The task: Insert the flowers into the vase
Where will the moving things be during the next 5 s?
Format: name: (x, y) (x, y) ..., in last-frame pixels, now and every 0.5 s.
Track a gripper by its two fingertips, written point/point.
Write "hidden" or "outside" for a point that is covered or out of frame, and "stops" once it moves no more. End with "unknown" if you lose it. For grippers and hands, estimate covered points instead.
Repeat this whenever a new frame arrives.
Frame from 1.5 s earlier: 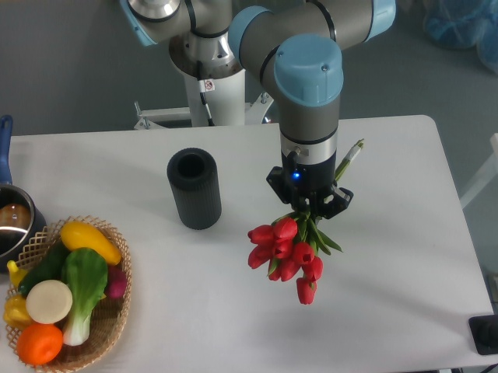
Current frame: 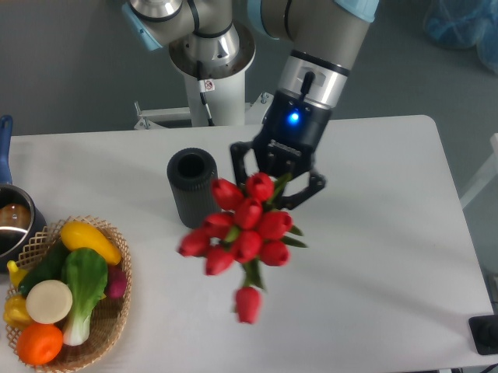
red tulip bouquet: (243, 237) (218, 184) (192, 131) (184, 101) (190, 90) (195, 78) (196, 83) (199, 95) (200, 112) (199, 127) (194, 142)
gripper: (258, 228)/(258, 228) (198, 214)/(198, 214) (174, 147)/(174, 147) (183, 125)/(182, 124) (194, 107)/(192, 105) (192, 107)/(190, 105) (192, 110)/(189, 108) (198, 120)/(195, 118) (202, 132)/(197, 128) (201, 142)/(195, 137) (206, 155)/(193, 145)

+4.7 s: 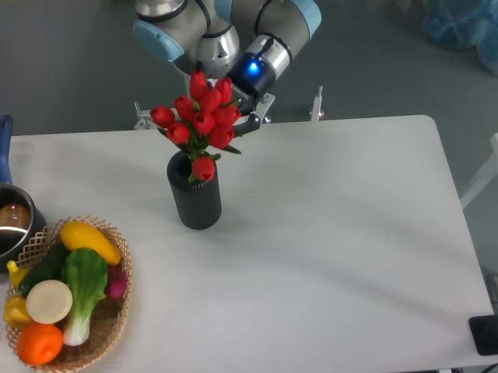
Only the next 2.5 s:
red tulip bouquet: (198, 131) (191, 146) (185, 155) stops
gripper: (201, 147)/(194, 142) (212, 158)/(189, 141) (222, 157)/(184, 130) (229, 153)/(189, 129) (264, 139)/(221, 122) (339, 113)/(291, 109)

